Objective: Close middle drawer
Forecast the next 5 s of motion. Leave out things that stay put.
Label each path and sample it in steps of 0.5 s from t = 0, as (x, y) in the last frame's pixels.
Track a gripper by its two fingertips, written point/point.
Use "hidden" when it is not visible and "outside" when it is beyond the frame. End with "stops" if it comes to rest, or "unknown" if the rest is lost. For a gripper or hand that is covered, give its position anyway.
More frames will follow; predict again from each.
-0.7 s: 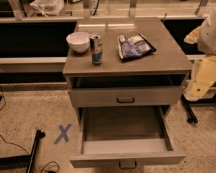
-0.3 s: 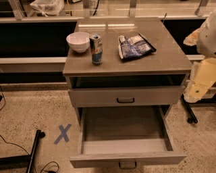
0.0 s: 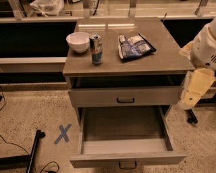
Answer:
robot gripper: (180, 52)/(183, 107) (168, 78)/(170, 136) (164, 95)/(164, 149) (163, 107)/(163, 156) (164, 120)/(165, 165) (161, 119)/(167, 168) (159, 119)/(169, 171) (158, 119)/(171, 172) (160, 122)/(173, 172) (159, 131)/(170, 172) (155, 147)/(160, 172)

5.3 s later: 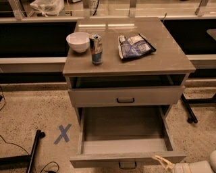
gray drawer with black handle: (126, 138) (126, 138) (126, 138) (126, 138) (126, 138) (126, 137) (125, 132) (124, 123) (123, 114) stops
robot gripper: (153, 157)/(155, 172) (148, 168)/(150, 172) (147, 172)/(147, 172) (147, 172)/(147, 172) (146, 168)/(146, 171) (144, 163)/(144, 166) (142, 156)/(142, 159) (140, 147)/(140, 150) (137, 138)/(137, 141) (138, 132)/(138, 134) (137, 124)/(137, 126)

